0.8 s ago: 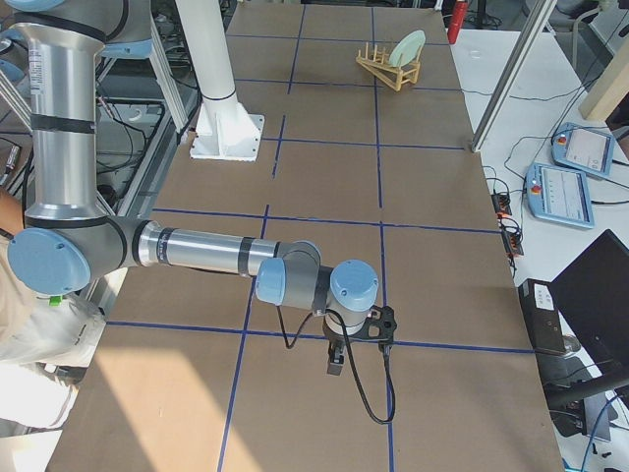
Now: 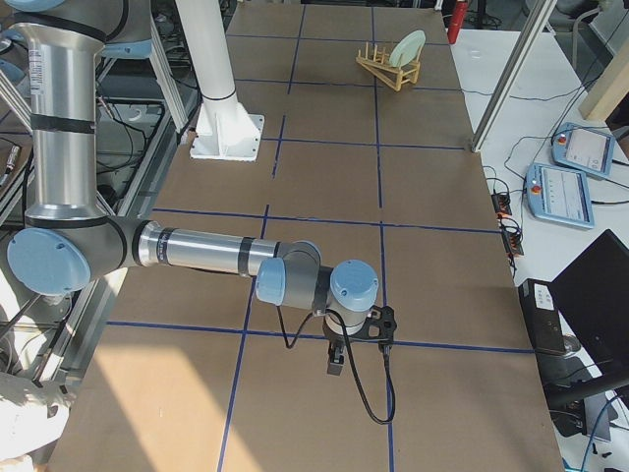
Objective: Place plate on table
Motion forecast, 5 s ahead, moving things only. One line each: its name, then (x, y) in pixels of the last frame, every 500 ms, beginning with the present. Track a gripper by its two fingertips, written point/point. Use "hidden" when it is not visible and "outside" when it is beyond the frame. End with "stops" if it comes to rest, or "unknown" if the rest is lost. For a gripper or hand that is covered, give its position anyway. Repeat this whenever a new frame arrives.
pale green plate: (407, 48) (407, 48) (407, 48) (407, 48) (407, 48) (407, 48) (409, 48) (415, 35) (411, 37) (387, 64) (365, 85)
right gripper: outside outside outside outside outside (412, 32)/(430, 26) (420, 31)/(426, 31) (429, 18)/(433, 18) (426, 22)/(430, 22) (404, 58)/(407, 57) (383, 86)/(386, 85)

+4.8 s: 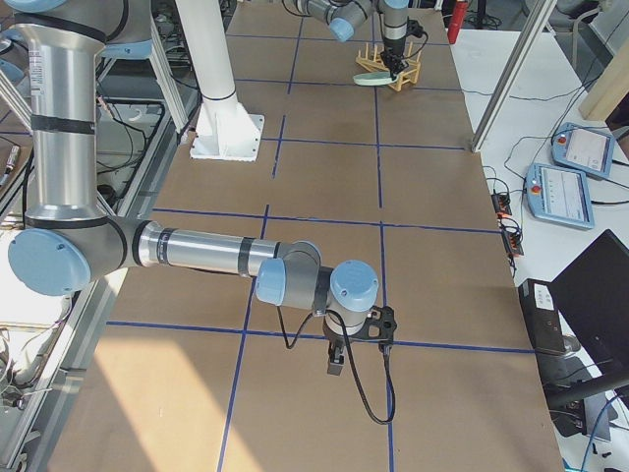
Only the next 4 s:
pale green plate: (374, 79) (353, 92) (332, 105) stops
right gripper: (392, 78)/(395, 77) (371, 97)/(374, 96) (350, 116)/(354, 115) (355, 104)/(359, 101) (375, 65)/(378, 61) outside outside outside outside

